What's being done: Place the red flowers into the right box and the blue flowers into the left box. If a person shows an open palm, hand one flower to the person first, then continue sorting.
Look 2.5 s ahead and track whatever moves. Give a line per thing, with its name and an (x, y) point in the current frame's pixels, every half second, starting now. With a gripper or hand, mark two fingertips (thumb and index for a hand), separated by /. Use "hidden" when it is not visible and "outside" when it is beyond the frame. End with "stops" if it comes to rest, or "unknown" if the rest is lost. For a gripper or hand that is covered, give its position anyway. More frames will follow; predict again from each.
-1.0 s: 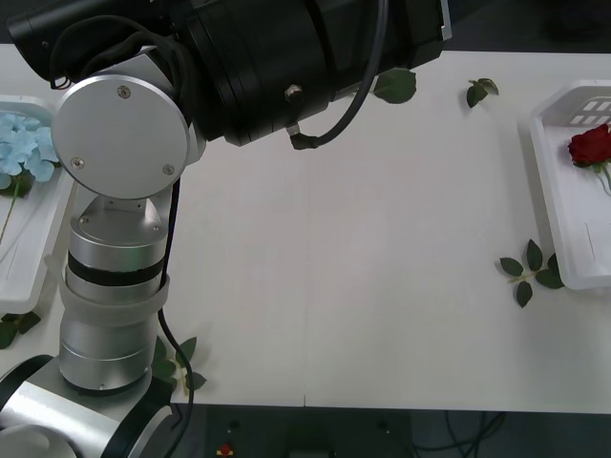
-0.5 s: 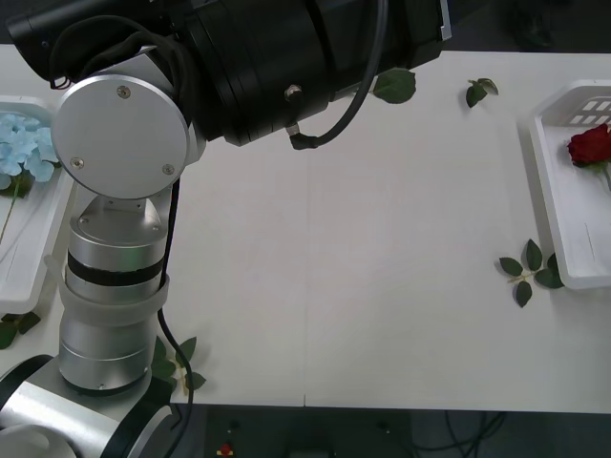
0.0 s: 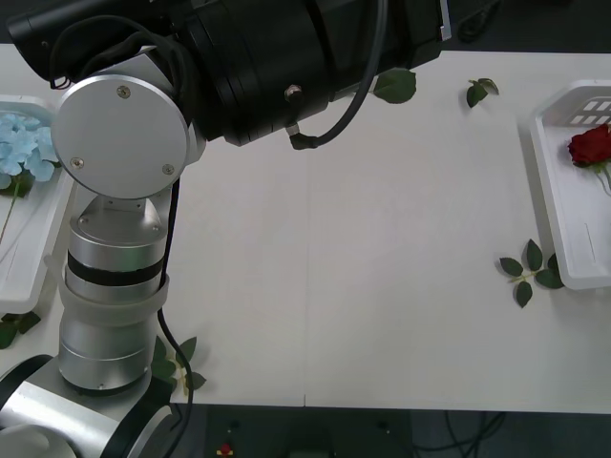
light blue hydrangea: hidden hidden hidden hidden (295, 92) (275, 140)
red rose with stem: hidden hidden hidden hidden (333, 108) (326, 149)
light blue hydrangea: hidden hidden hidden hidden (474, 48) (398, 138)
hand on the left: outside outside outside outside (315, 139)/(306, 180) (315, 197)/(291, 219)
hand on the right: outside outside outside outside (478, 69)/(466, 82) (396, 160)/(385, 171)
robot's left gripper: outside outside (347, 78)/(297, 75) (187, 132)/(146, 84) (151, 204)/(117, 150) (150, 204)/(116, 150)
robot's right gripper: outside outside outside outside (565, 205)/(593, 166) (537, 278)/(538, 208)

